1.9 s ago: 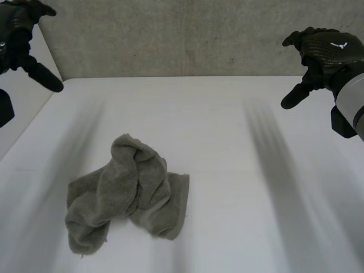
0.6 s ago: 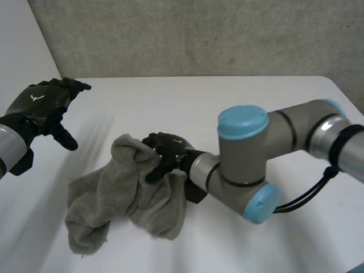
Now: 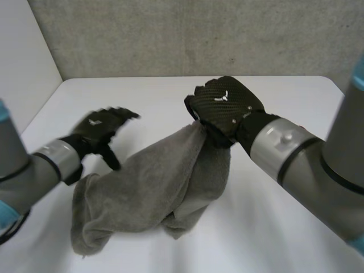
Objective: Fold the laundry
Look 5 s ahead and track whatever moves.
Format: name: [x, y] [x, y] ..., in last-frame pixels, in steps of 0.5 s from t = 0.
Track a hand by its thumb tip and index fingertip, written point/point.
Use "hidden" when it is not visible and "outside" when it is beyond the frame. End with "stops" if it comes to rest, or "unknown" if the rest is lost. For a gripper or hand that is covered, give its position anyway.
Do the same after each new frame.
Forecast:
gray towel: [151, 188] [176, 64] [178, 95] [173, 163] [173, 162] [172, 157] [162, 113] [167, 144] [165, 17] [177, 145] [174, 153]
left robot hand: [118, 168]/[139, 117] [105, 54]/[115, 37] [110, 98]/[122, 65] [120, 168]/[139, 112] [132, 162]/[150, 128] [130, 166]/[145, 147] [103, 92]/[116, 80] [115, 106]/[129, 86] outside [134, 150]/[143, 133] [139, 167]/[150, 145]
right robot hand: [208, 134]/[194, 117] [259, 56]/[249, 34] [255, 96]/[244, 76] [239, 160]/[226, 144] [242, 157]/[231, 142] [245, 151]/[235, 135] [283, 79]/[274, 61] [271, 91]/[259, 72] outside [227, 164]/[216, 146] [227, 171]/[216, 154]

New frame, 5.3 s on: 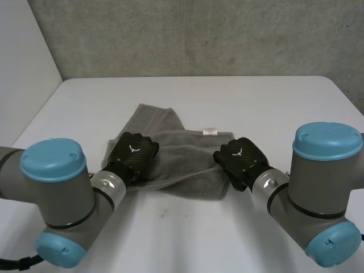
gray towel: [172, 155] [172, 155] [172, 155] [175, 147] [180, 137] [183, 111] [187, 60] [190, 139] [187, 161] [185, 163] [182, 162]
left robot hand: [142, 177]/[155, 152] [138, 181]/[150, 158] [134, 184]/[146, 163] [129, 172]/[140, 151] [113, 121]/[128, 95] [102, 108]/[117, 86] [101, 81]/[109, 58] [110, 152]/[120, 131] [109, 175]/[117, 154] [105, 175]/[112, 155] [104, 175]/[111, 155]
right robot hand: [227, 176]/[216, 160] [226, 178]/[216, 161] [226, 180]/[215, 163] [233, 162]/[223, 145] [258, 103]/[247, 85] [260, 97]/[246, 81] [266, 72]/[255, 50] [248, 184]/[235, 169] [236, 167]/[219, 150] [217, 165]/[204, 153] [215, 163]/[203, 153]

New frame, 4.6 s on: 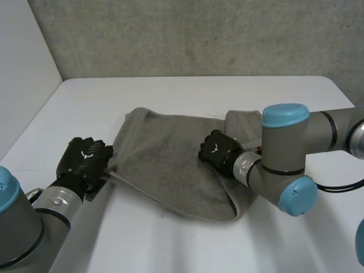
gray towel: [184, 163] [182, 162] [187, 120] [191, 78] [196, 37] [193, 113] [191, 171] [191, 161] stops
left robot hand: [104, 175]/[111, 155] [104, 175]/[111, 155] outside outside outside outside [79, 192]/[90, 175] [103, 141]/[112, 124] [101, 130]/[118, 100] [101, 142]/[115, 92] [106, 154]/[113, 99]
right robot hand: [213, 167]/[201, 157] [215, 162]/[204, 152] outside outside outside outside [312, 162]/[297, 146] [281, 138]/[272, 120] [284, 128]/[275, 95] [299, 156]/[287, 120] [302, 175]/[293, 156]

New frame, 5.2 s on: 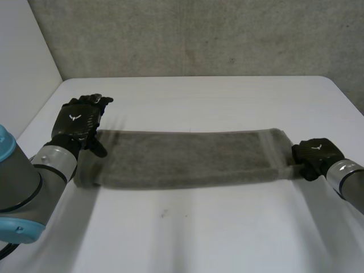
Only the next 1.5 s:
gray towel: [192, 159] [259, 171] [220, 172] [220, 172]
left robot hand: [105, 155]/[112, 100] [106, 156]/[113, 101] [107, 158]/[116, 103] [146, 160]/[162, 100]
right robot hand: [303, 173]/[296, 160] outside [172, 192]/[160, 177] [267, 174]/[252, 126]

